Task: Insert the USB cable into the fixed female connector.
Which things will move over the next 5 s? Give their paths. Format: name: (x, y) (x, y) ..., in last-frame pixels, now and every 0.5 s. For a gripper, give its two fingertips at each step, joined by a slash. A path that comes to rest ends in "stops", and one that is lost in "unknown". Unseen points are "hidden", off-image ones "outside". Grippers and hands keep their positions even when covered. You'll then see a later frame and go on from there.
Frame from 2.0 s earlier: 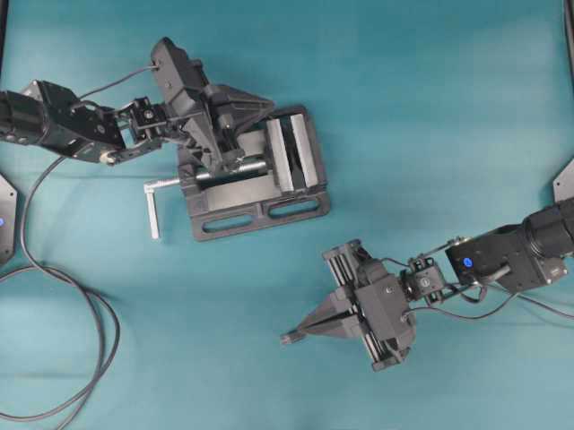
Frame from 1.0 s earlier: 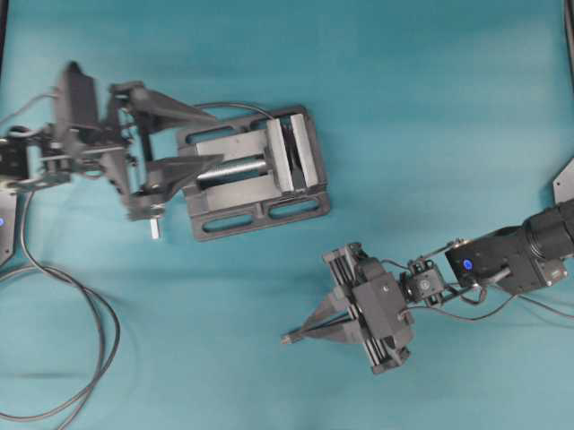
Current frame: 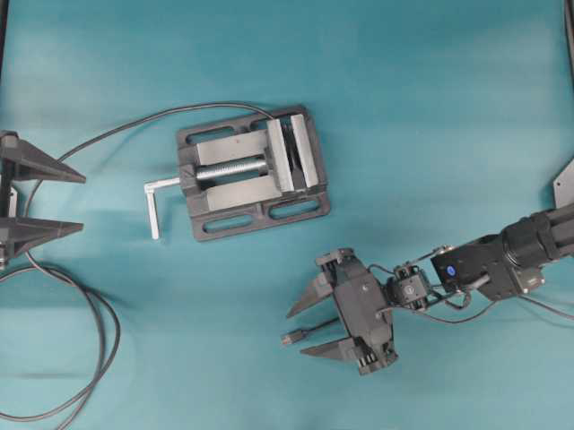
black USB cable plug: (294, 337) (294, 337) (294, 337) (293, 334) (292, 339) (291, 341) (288, 318) (285, 290) (280, 265) (293, 241) (311, 231)
robot's right gripper: (302, 359)/(285, 314) (300, 356)/(286, 319) (299, 357)/(286, 322) (303, 350)/(294, 329) (305, 349)/(299, 335) (302, 352)/(296, 337) (291, 327)/(290, 311) (293, 295)/(296, 279) (283, 270)/(293, 257) (289, 249)/(303, 241) (306, 240)/(322, 234)

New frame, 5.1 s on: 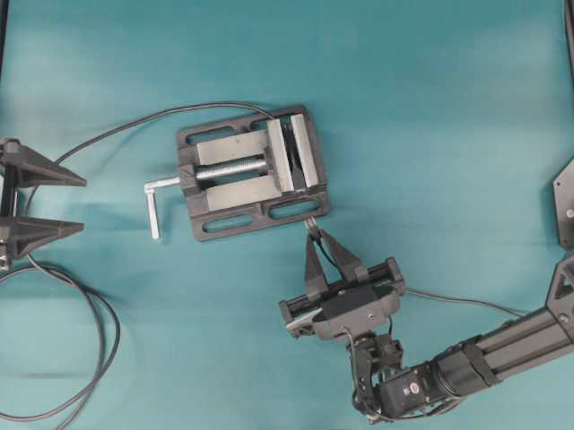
black USB cable plug: (314, 229) (310, 221) (307, 213) (303, 204) (304, 202) (304, 199) (303, 197) (303, 196) (303, 196) (302, 194) (301, 192)
robot's right gripper: (308, 239)/(324, 233) (300, 226)/(316, 222) (298, 221)/(314, 217) (297, 215)/(313, 211) (299, 214)/(315, 210) (299, 209)/(315, 207) (299, 209)/(315, 206) (297, 208)/(313, 205) (298, 206)/(314, 203) (294, 202)/(311, 200) (293, 198)/(309, 196)

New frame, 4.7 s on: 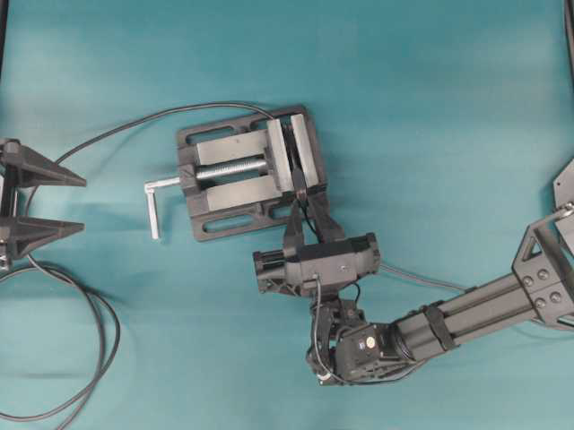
robot's right gripper: (294, 201)/(310, 198) (291, 197)/(307, 194) (288, 192)/(304, 189) (287, 189)/(303, 186) (287, 189)/(303, 186) (287, 189)/(303, 186) (285, 189)/(304, 186) (277, 189)/(310, 183) (279, 189)/(312, 184) (282, 199)/(318, 193) (283, 214)/(319, 206)

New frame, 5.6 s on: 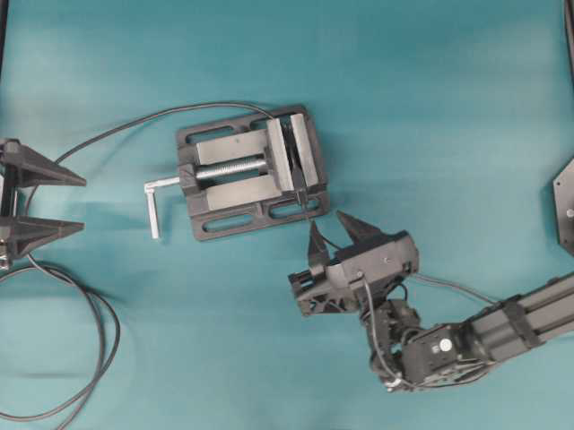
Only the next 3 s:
robot's right gripper: (308, 224)/(342, 212) (333, 209)/(366, 192) (330, 215)/(356, 191) (358, 221)/(383, 181) (389, 237)/(406, 182) (459, 226)/(461, 163) (467, 158)/(485, 97)

